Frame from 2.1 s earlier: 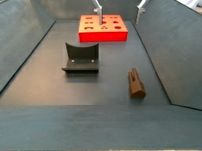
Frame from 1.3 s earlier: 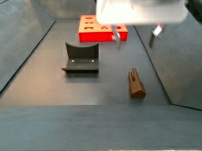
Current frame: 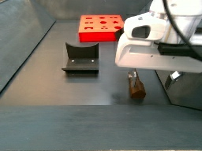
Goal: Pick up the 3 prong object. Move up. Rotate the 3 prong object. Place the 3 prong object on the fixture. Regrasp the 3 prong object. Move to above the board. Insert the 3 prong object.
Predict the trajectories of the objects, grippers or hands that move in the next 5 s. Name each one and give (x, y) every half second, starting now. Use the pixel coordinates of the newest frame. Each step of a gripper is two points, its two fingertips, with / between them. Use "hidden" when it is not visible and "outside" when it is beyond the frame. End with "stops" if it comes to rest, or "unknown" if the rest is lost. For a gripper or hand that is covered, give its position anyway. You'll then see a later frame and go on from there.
brown three-prong peg: (136, 84) (138, 84) (143, 83) (143, 81) (144, 79) (144, 75) (143, 62) (136, 48) (133, 38) (138, 39) (141, 41)
gripper: (136, 85)/(165, 87) (133, 89)/(161, 92) (136, 93)/(153, 94) (138, 91)/(151, 93) (139, 89)/(152, 90) (139, 86)/(152, 87) (143, 77)/(156, 78) (126, 51)/(139, 52) (125, 46)/(137, 49) (125, 46)/(136, 49) (127, 45)/(135, 50)

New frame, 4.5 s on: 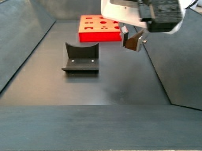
brown three-prong peg: (138, 39) (141, 41) (145, 43) (148, 45) (148, 48) (147, 50) (143, 51) (139, 54) (136, 61) (133, 70) (131, 78)
gripper: (125, 46)/(136, 49) (127, 45)/(135, 50) (128, 45)/(133, 51) (130, 45)/(131, 51) (132, 45)/(129, 50) (134, 46)/(127, 50) (136, 46)/(125, 49) (137, 47)/(125, 48) (136, 54)/(124, 55) (133, 66)/(122, 66) (137, 72)/(115, 73)

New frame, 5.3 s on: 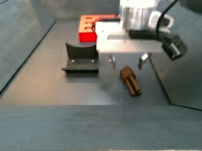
gripper: (138, 67)/(115, 68) (141, 55)/(116, 55) (143, 47)/(119, 50) (140, 47)/(121, 55) (136, 46)/(125, 57) (132, 45)/(130, 58) (128, 45)/(135, 58) (124, 45)/(139, 57) (120, 46)/(143, 56) (118, 48)/(144, 54) (117, 50)/(144, 52)

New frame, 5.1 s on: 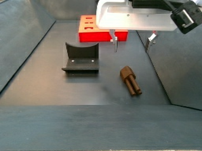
brown three-prong peg: (130, 80) (130, 80) (130, 80) (130, 80) (132, 71) (135, 60) (138, 45) (140, 29) (125, 27) (110, 28) (96, 29)
gripper: (117, 50)/(144, 51) (117, 56)/(143, 56) (116, 67)/(140, 67) (119, 73)/(133, 73) (122, 66)/(133, 66) (123, 57)/(135, 57) (125, 41)/(138, 41) (129, 25)/(143, 26) (114, 24)/(127, 25) (101, 24)/(113, 25) (89, 24)/(101, 25)

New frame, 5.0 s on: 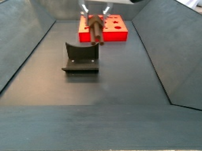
brown three-prong peg: (96, 29) (87, 22) (82, 23) (82, 27) (84, 43) (84, 47) (83, 51) (83, 54) stops
gripper: (89, 24)/(101, 25) (79, 15)/(91, 17) (74, 14)/(87, 14) (75, 16)/(87, 17) (77, 36)/(87, 35) (77, 40)/(87, 40) (70, 41)/(93, 41) (66, 25)/(91, 25) (64, 10)/(91, 9) (66, 4)/(92, 2) (66, 6)/(92, 3)

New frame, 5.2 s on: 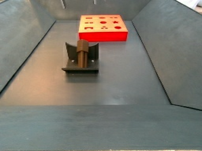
brown three-prong peg: (83, 54) (83, 54) (83, 54) (83, 54) (83, 54) (83, 54) (83, 54) (82, 53) (82, 53) (80, 36) (79, 12)
gripper: (66, 7)/(93, 3) (66, 7)/(93, 4) (66, 6)/(94, 4) (66, 4)/(95, 3) (66, 7)/(95, 5) (70, 28)/(96, 26) (71, 43)/(95, 41) (72, 51)/(94, 50) (78, 51)/(88, 50) (76, 33)/(87, 34) (75, 8)/(87, 10)

